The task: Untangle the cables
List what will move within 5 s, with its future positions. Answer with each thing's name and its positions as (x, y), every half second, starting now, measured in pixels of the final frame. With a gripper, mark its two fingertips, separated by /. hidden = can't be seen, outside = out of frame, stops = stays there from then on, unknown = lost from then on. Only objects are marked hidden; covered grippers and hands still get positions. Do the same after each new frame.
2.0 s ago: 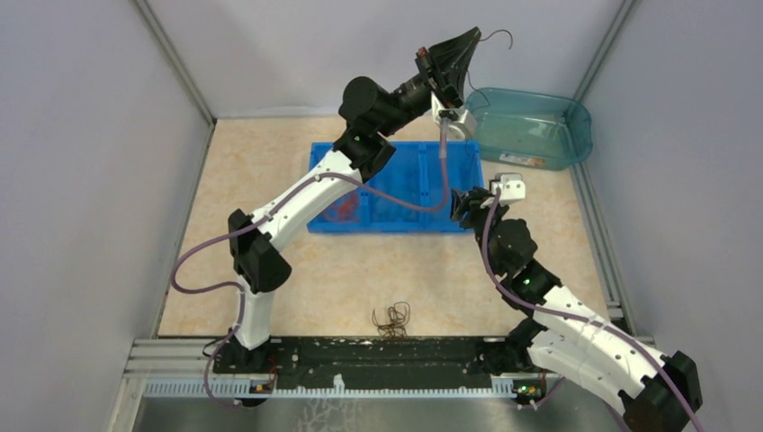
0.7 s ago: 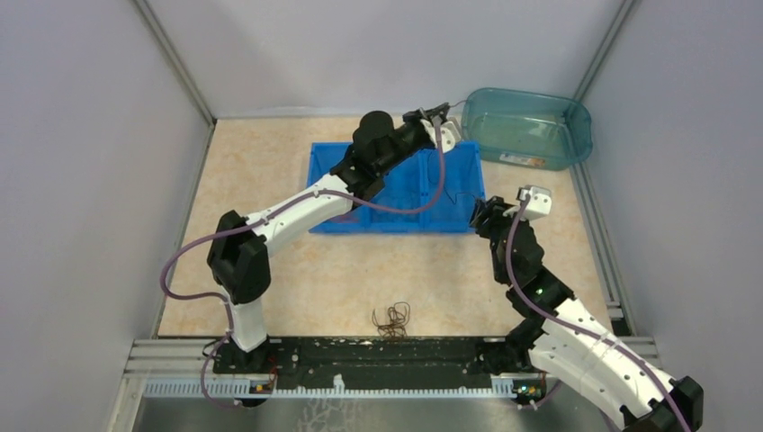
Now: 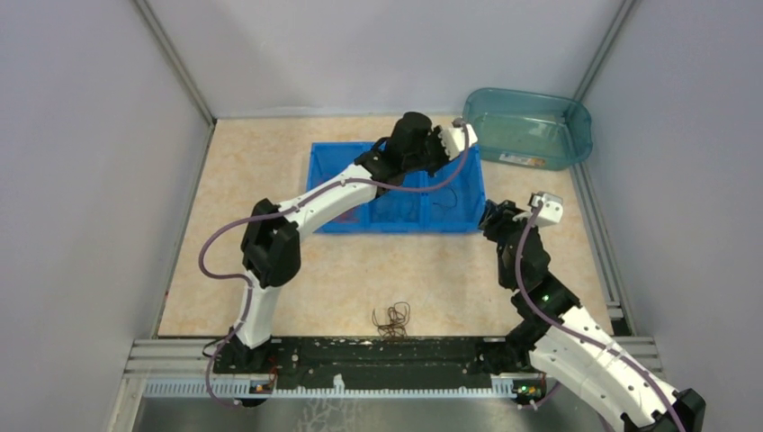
thin dark brown cable: (392, 320) (392, 320) (392, 320) (392, 320) (392, 320) (386, 310) (374, 286) (371, 281) (372, 272) (373, 261) (376, 251)
thin dark brown cable: (393, 320) (393, 320) (393, 320) (393, 320) (393, 320) (388, 311) (375, 290) (372, 284) (373, 275) (375, 265) (381, 260)
robot's left gripper: (453, 153)/(453, 153) (445, 161)/(452, 180) (430, 141)/(441, 175) (373, 175)/(382, 212) (367, 204)/(368, 242) (366, 223)/(365, 260) (378, 237)/(376, 270) (380, 253)/(379, 271) (380, 259)/(380, 262) (382, 245)/(382, 245) (388, 235)/(388, 235)
robot's right gripper: (489, 200)/(505, 205) (492, 200)/(507, 205) (460, 208)/(481, 209) (397, 285)/(410, 275) (399, 304)/(406, 299) (394, 286)/(395, 285) (382, 260)/(383, 260) (379, 253)/(379, 252) (377, 253)/(378, 253) (377, 258)/(379, 252) (375, 259)/(375, 250)

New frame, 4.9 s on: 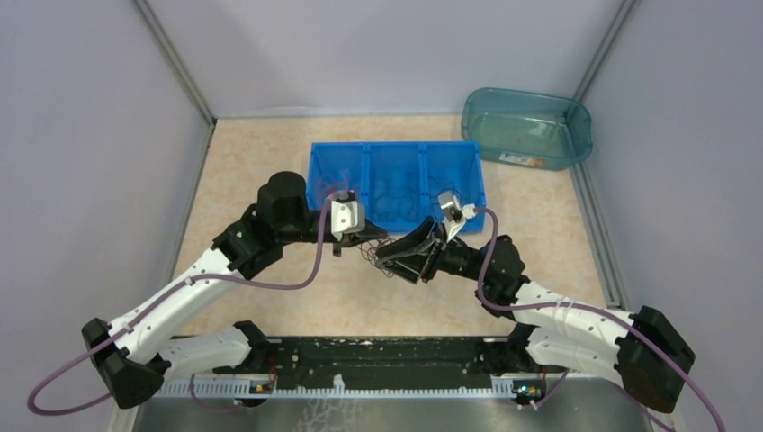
thin dark brown cable: (376, 252) (382, 249) (386, 238) (381, 213) (367, 176) (352, 140) (354, 156) (356, 175) (359, 191) (376, 182) (362, 179)
thin dark brown cable: (381, 259) (380, 266) (380, 279) (377, 279) (370, 256) (363, 232) (360, 255) (357, 280) (360, 299) (387, 267) (361, 281)
robot's left gripper: (387, 235)/(387, 235) (392, 226)/(392, 226) (398, 192)/(398, 192) (391, 157)/(391, 157) (374, 99)/(374, 99) (313, 43)/(313, 43) (346, 84)/(346, 84) (349, 87)/(349, 87) (355, 88)/(355, 88) stops
robot's right gripper: (376, 260)/(376, 251) (365, 256)/(364, 250) (356, 272)/(356, 268) (366, 285)/(367, 283) (367, 286)/(368, 284) (372, 294)/(378, 287) (375, 271)/(388, 241) (344, 276)/(347, 247) (359, 271)/(371, 244) (374, 269)/(388, 238) (342, 254)/(351, 237)

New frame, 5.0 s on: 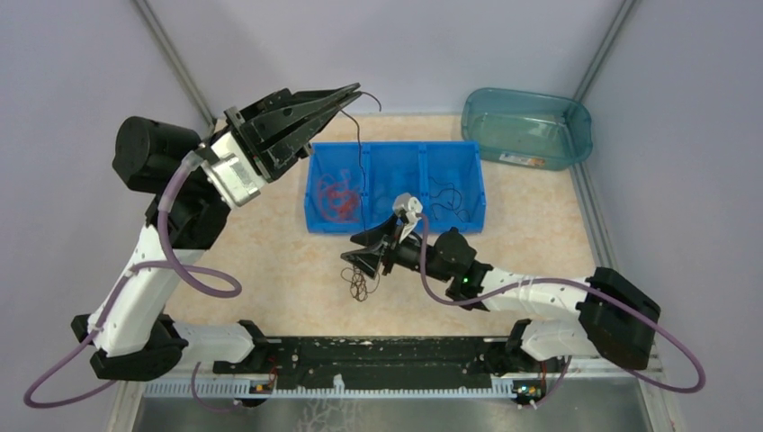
thin dark brown cable: (361, 179) (338, 162) (299, 127) (291, 160) (365, 164) (416, 166) (444, 176) (453, 182) (453, 189) (451, 203) (450, 204)
thin dark brown cable: (359, 283) (365, 286) (378, 295) (382, 305) (402, 297) (408, 294) (434, 292) (450, 290) (455, 287) (459, 284) (456, 259)
robot's left gripper: (359, 88)/(359, 88) (333, 57)/(333, 57) (298, 19)/(298, 19) (181, 6)/(181, 6) (379, 67)/(379, 67) (437, 67)/(437, 67) (474, 72)/(474, 72) (474, 71)/(474, 71) (471, 86)/(471, 86) (466, 138)/(466, 146) (455, 163)/(448, 198)
robot's right gripper: (341, 254)/(349, 238) (339, 268)/(345, 259) (356, 284)/(361, 278) (365, 292)/(374, 284) (376, 256)/(393, 242) (410, 254)/(428, 247) (442, 252)/(455, 252) (462, 251)/(476, 253) (467, 246)/(481, 249) stops

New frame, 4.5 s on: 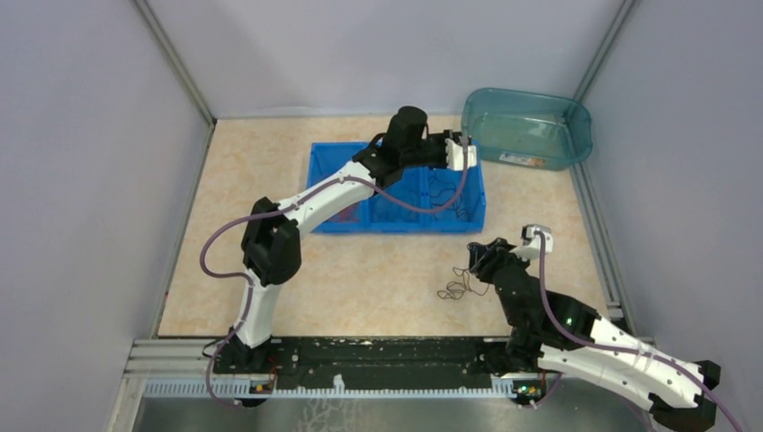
thin dark brown cable: (459, 284) (456, 257) (452, 229) (449, 203) stops
robot's left gripper: (465, 142)/(465, 152) (453, 166)/(445, 201) (421, 212)/(413, 250) (355, 149)/(367, 178) (282, 127)/(307, 141) (267, 145)/(295, 155) (265, 147)/(293, 158) (269, 147)/(296, 159) (281, 147)/(304, 161) (374, 152)/(383, 183) (316, 136)/(339, 156)
robot's right gripper: (471, 243)/(484, 246) (471, 243)/(483, 246) (456, 211)/(464, 212) (457, 144)/(467, 146) (448, 121)/(466, 122) (441, 152)/(472, 150) (456, 175)/(487, 175) (450, 183)/(475, 190) (453, 157)/(479, 155) (451, 163)/(476, 160) (472, 163)/(508, 167)

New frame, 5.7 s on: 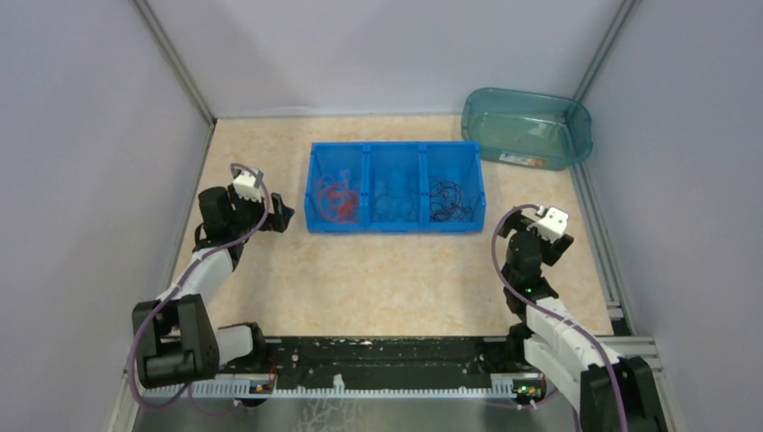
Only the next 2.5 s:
robot's right gripper: (519, 217)/(553, 235) (521, 217)/(554, 236) (518, 212)/(550, 227) (503, 205)/(537, 214) stops

